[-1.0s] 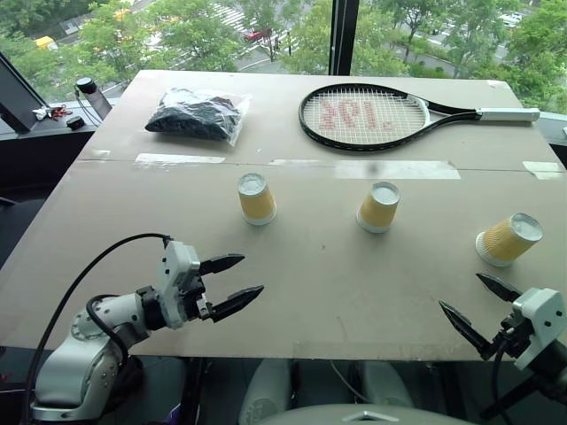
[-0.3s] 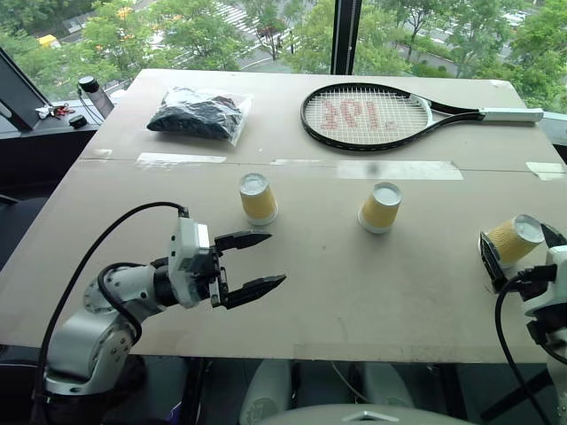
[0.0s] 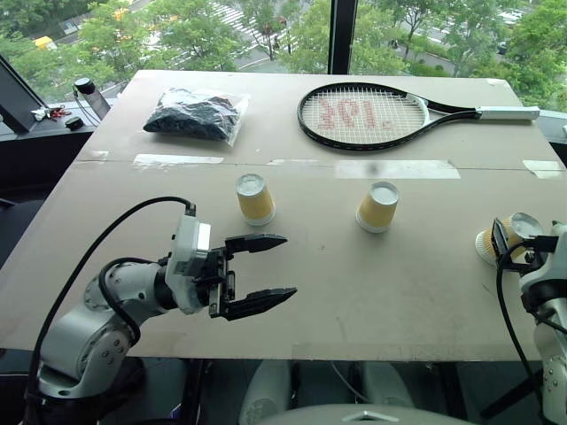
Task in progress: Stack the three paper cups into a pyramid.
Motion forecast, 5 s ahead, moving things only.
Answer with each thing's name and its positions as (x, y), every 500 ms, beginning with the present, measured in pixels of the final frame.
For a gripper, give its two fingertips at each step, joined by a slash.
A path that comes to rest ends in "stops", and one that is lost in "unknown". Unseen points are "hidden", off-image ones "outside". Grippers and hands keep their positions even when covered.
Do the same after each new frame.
yellow paper cup: (509, 240) (507, 241) (485, 245) (378, 245) (327, 224) (307, 218) stops
yellow paper cup: (377, 207) (377, 207) (377, 207) (377, 207) hidden (377, 207) (375, 206) (373, 205) (370, 206) (345, 234) (342, 228)
left gripper: (288, 240)/(298, 289) (292, 232)/(307, 284) (276, 231)/(291, 277) (252, 247)/(264, 291) (236, 251)/(250, 293) (224, 253)/(240, 293) (219, 251)/(236, 292) stops
right gripper: (496, 218)/(554, 220) (501, 215)/(532, 217) (472, 228)/(503, 218) (361, 239)/(386, 214) (308, 221)/(328, 195) (290, 213)/(307, 189) (316, 210)/(341, 183) (353, 200)/(382, 177) (355, 204)/(380, 182) (330, 236)/(353, 209) (325, 232)/(348, 202)

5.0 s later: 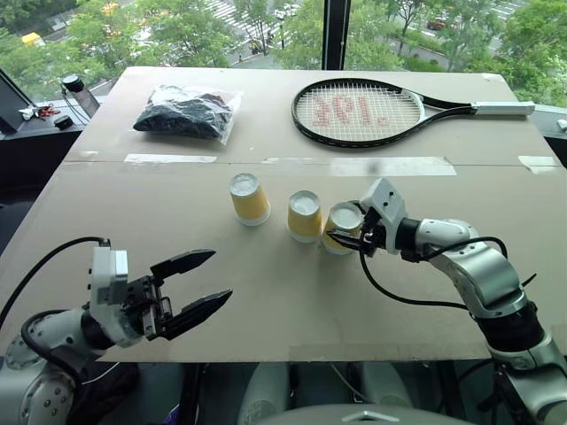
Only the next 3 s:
yellow paper cup: (254, 199) (254, 199) (258, 197) (282, 187) (329, 169) (338, 183) (338, 186)
left gripper: (216, 251)/(233, 290) (187, 220)/(218, 239) (237, 180)/(260, 198) (274, 166)/(293, 184) (322, 142)/(340, 169) (333, 158)/(350, 184) (330, 150)/(341, 182)
right gripper: (325, 232)/(348, 202) (354, 233)/(373, 185) (381, 263)/(404, 208) (392, 275)/(422, 224) (407, 283)/(442, 236) (423, 290)/(463, 245) (418, 282)/(459, 236)

